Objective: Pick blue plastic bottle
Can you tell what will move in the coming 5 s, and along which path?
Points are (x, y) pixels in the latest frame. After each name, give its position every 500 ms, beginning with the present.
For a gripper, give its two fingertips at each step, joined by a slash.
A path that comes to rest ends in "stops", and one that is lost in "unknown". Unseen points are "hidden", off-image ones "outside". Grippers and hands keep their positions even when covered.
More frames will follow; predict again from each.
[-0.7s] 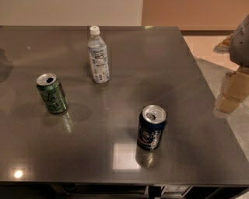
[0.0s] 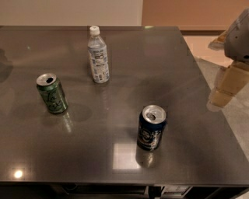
robot gripper: (213, 108)/(210, 46) (198, 96)/(197, 40) (183, 86)/(184, 36) (167, 78)/(171, 33) (151, 70)/(158, 30) (134, 65)/(144, 28) (119, 64)/(133, 29) (106, 63)/(122, 29) (95, 63)/(112, 30) (91, 63)/(105, 33) (94, 61)/(103, 39)

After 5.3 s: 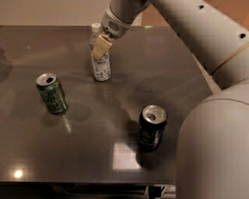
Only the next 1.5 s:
clear plastic bottle with blue label: (100, 54) (103, 48) (106, 37) (108, 28)
robot gripper: (96, 58)/(101, 44) (99, 53)/(104, 40) (104, 42)/(109, 29) (107, 34)/(112, 21)

